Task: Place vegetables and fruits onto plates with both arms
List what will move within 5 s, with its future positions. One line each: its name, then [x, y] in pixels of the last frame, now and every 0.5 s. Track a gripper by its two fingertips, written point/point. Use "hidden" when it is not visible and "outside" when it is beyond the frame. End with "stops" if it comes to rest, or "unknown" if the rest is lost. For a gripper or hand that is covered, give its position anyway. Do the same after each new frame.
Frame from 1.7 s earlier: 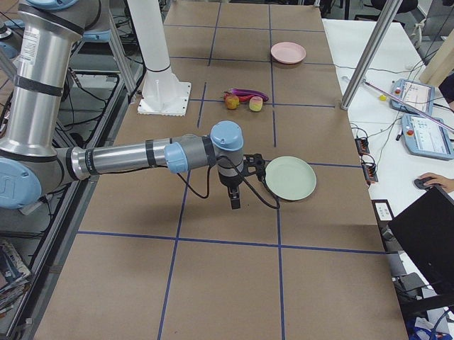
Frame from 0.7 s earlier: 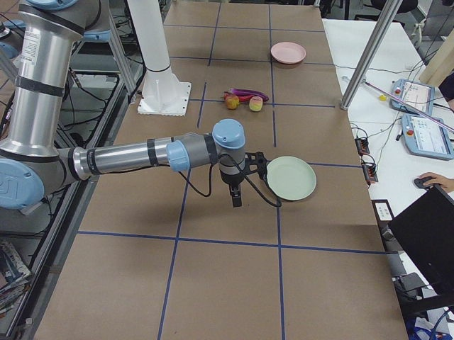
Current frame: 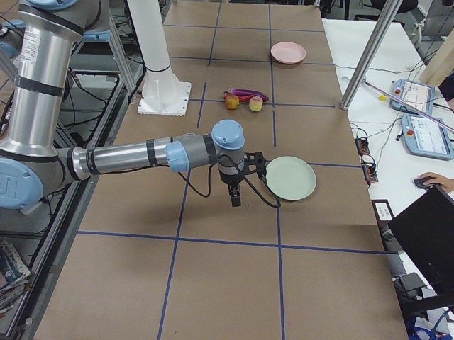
red-yellow pomegranate: [232, 102] [232, 102] [232, 102] [232, 102] [232, 102] [232, 102] [232, 101] [240, 108] [263, 132] [281, 161] [283, 178]
robot's left gripper: outside/[239, 0] outside/[239, 0] outside/[238, 1] outside/[239, 2] outside/[239, 3] outside/[239, 3] outside/[239, 2] [244, 3]/[240, 7] [248, 23]/[245, 26] [246, 51]/[242, 54] [239, 84]/[234, 90]
robot's right gripper: [233, 182]/[236, 204] [236, 171]/[237, 193] [249, 128]/[247, 146] [240, 101]/[234, 115] [239, 93]/[230, 104] [238, 95]/[229, 106] [236, 98]/[228, 107] [240, 98]/[233, 107] [264, 128]/[261, 138] [290, 162]/[289, 173] [296, 167]/[295, 180]

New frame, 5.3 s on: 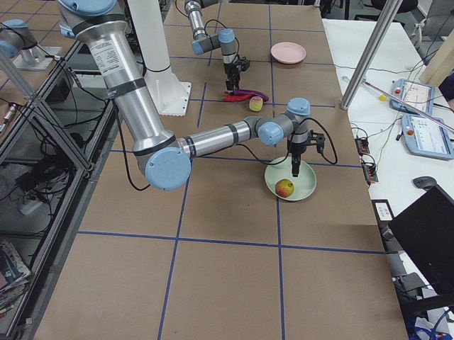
red-yellow pomegranate: [284, 188] [279, 183] [274, 177] stops
yellow-pink peach: [256, 104] [256, 104] [256, 104] [256, 104] [256, 104] [256, 104] [258, 104] [260, 103] [285, 121] [295, 137] [299, 152]
purple eggplant: [248, 94] [257, 86] [265, 79] [285, 53] [287, 48] stops
robot's left gripper: [237, 91]/[232, 96] [238, 92]/[235, 95] [252, 80]/[251, 82] [270, 56]/[271, 59] [275, 48]/[277, 52] [275, 45]/[280, 53] [275, 44]/[280, 51] [275, 44]/[280, 51] [262, 64]/[266, 70] [237, 83]/[238, 88] [232, 92]/[230, 98]
robot's right gripper: [296, 162]/[295, 176] [296, 158]/[295, 172] [289, 140]/[288, 155] [264, 105]/[257, 119] [255, 94]/[247, 106] [262, 94]/[253, 104] [261, 97]/[251, 107] [261, 98]/[253, 107] [285, 112]/[278, 123] [301, 144]/[296, 155] [303, 159]/[299, 170]

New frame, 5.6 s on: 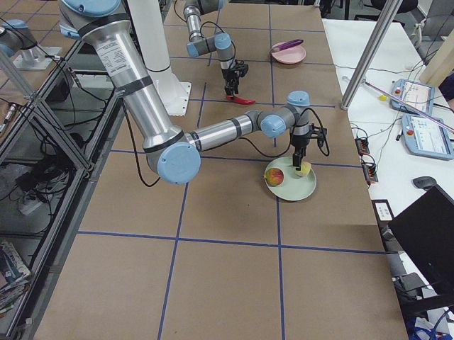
red chili pepper: [240, 101] [243, 97] [261, 78] [282, 56] [290, 49] [289, 53] stops
robot's left gripper: [236, 94]/[232, 101] [236, 97]/[234, 99] [261, 71]/[261, 73] [281, 52]/[282, 54] [287, 46]/[289, 51] [285, 32]/[285, 40] [282, 4]/[279, 11] outside outside stops
robot's right gripper: [303, 157]/[298, 170] [302, 151]/[298, 164] [290, 140]/[286, 155] [281, 138]/[277, 154] [279, 139]/[274, 154] [273, 154]/[270, 172] [263, 178]/[266, 200] [247, 185]/[251, 207] [242, 182]/[245, 204] [239, 182]/[242, 204] [238, 183]/[241, 204]

